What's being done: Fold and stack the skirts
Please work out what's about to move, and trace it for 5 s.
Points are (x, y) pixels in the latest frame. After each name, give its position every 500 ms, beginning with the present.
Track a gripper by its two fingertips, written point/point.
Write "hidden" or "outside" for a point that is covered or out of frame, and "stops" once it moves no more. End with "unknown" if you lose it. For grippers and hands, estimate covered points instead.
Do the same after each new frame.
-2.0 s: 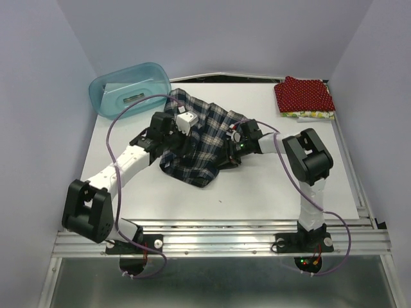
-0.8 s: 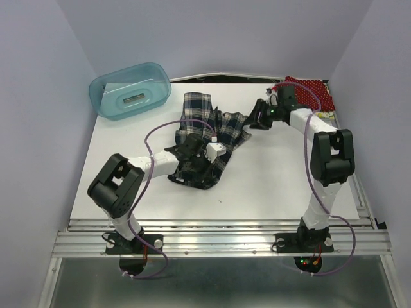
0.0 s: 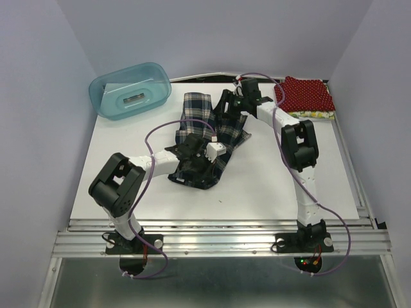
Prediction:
robot's right gripper: (213, 113)/(222, 116) (216, 112)/(217, 113) (225, 98)/(225, 98) (238, 107)/(240, 108) (230, 101)/(238, 105) (238, 101)/(246, 104) (233, 117)/(240, 120) (231, 121)/(232, 122) (229, 116)/(232, 118) stops

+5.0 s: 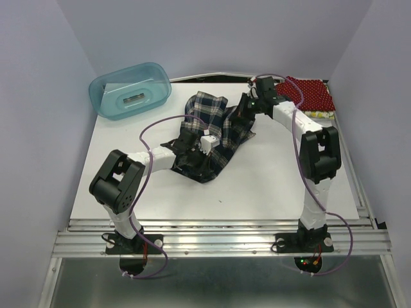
dark plaid skirt: (213, 135) (213, 134) (213, 136) (216, 132) (216, 133) (214, 136) (218, 136) (220, 137) (220, 137) (221, 136) (223, 134)
robot's left gripper: (209, 174)/(209, 174) (209, 174)/(209, 174) (205, 171)/(211, 178) (193, 139)/(203, 144) (202, 160)/(206, 161) (200, 168)/(202, 168) (184, 127)/(196, 128) (176, 134)/(185, 127) (179, 131)/(183, 124) (185, 122)/(188, 116) (188, 117)/(188, 117)
robot's right gripper: (229, 119)/(229, 119) (246, 120)/(246, 120) (250, 136)/(250, 136) (236, 101)/(250, 101) (225, 120)/(234, 121) (226, 159)/(233, 158) (226, 140)/(234, 135) (220, 176)/(229, 169) (226, 179)/(231, 170) (225, 177)/(232, 167) (214, 160)/(225, 155)

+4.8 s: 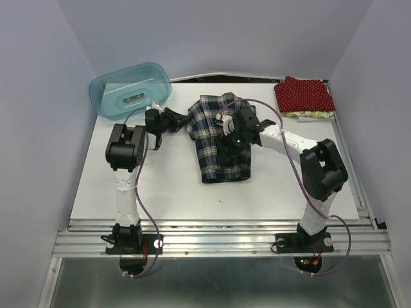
dark plaid skirt: (222, 135) (224, 133) (225, 137) (225, 140) (223, 140) (220, 139) (219, 139) (218, 139) (221, 148) (225, 158) (225, 166)
robot's left gripper: (188, 119)/(189, 117) (187, 108)/(187, 108) (177, 84)/(191, 85) (168, 111)/(180, 131) (199, 173)/(195, 192) (193, 164)/(189, 178) (199, 161)/(195, 173) (212, 161)/(209, 173) (213, 179)/(213, 179) (218, 195)/(218, 195) (226, 189)/(226, 189)
robot's right gripper: (216, 163)/(226, 155) (218, 165)/(226, 158) (215, 171)/(223, 162) (220, 142)/(231, 133) (222, 160)/(232, 155) (220, 160)/(229, 154) (220, 160)/(228, 154) (220, 160)/(228, 154) (219, 161)/(228, 156) (220, 119)/(230, 114) (218, 152)/(220, 150)

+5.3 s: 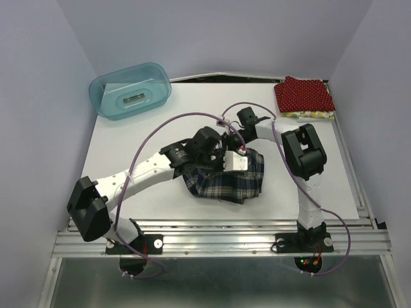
dark plaid skirt: (225, 172) (222, 167) (223, 167) (223, 167) (222, 171) (223, 169) (224, 164) (223, 165) (223, 163) (223, 163) (224, 156)
robot's left gripper: (225, 165)/(225, 165) (222, 148)/(222, 148) (220, 147)/(220, 147) (222, 148)/(222, 148) (220, 157)/(220, 157) (221, 151)/(221, 151) (223, 148)/(223, 149) (220, 119)/(227, 138) (200, 101)/(211, 112) (214, 152)/(218, 150) (208, 153)/(211, 149)
robot's right gripper: (218, 162)/(220, 160) (218, 164)/(219, 163) (217, 161)/(218, 160) (217, 159)/(219, 155) (217, 134)/(219, 133) (217, 155)/(218, 154) (217, 145)/(220, 144) (254, 99)/(265, 98) (244, 112)/(248, 114) (224, 152)/(226, 158) (231, 138)/(236, 142)

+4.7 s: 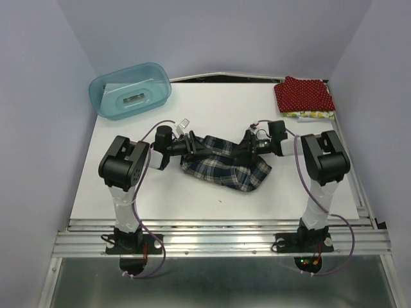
dark plaid skirt: (225, 164) (224, 151) (223, 148) (222, 147) (222, 146) (221, 146) (220, 146) (216, 146) (213, 147) stops
robot's left gripper: (209, 155)/(213, 151) (207, 151)/(212, 147) (197, 111)/(211, 120) (226, 152)/(230, 170) (226, 159)/(228, 169) (228, 158)/(229, 168) (226, 155)/(227, 165) stops
robot's right gripper: (230, 155)/(234, 163) (231, 133)/(237, 137) (243, 116)/(256, 114) (259, 144)/(273, 151) (253, 157)/(262, 168) (243, 151)/(250, 160) (237, 152)/(247, 162) (237, 144)/(247, 155) (236, 145)/(248, 150) (232, 138)/(242, 144) (236, 145)/(236, 145)

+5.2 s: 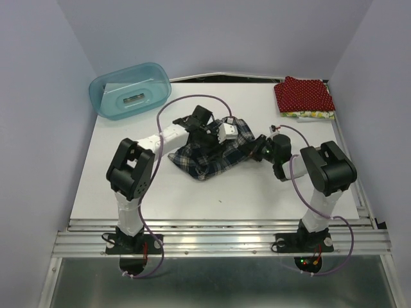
dark plaid skirt: (213, 150) (215, 154) (210, 146) (210, 144) (211, 142) (217, 137) (253, 98) (281, 84) (301, 84) (298, 96) (299, 96)
robot's left gripper: (220, 149)/(223, 160) (222, 129)/(228, 136) (210, 130)/(215, 134) (211, 128)/(215, 132) (211, 127)/(216, 131) (203, 110)/(214, 120) (197, 110)/(208, 120) (197, 119)/(208, 128) (197, 119)/(208, 128) (196, 122)/(207, 131) (195, 122)/(206, 131)
robot's right gripper: (238, 148)/(238, 148) (240, 153)/(240, 153) (236, 141)/(246, 150) (231, 126)/(239, 133) (233, 132)/(234, 133) (242, 117)/(243, 117) (274, 81)/(275, 81) (302, 68)/(303, 69) (329, 72)/(330, 73) (328, 99)/(329, 100) (330, 97)/(334, 110)

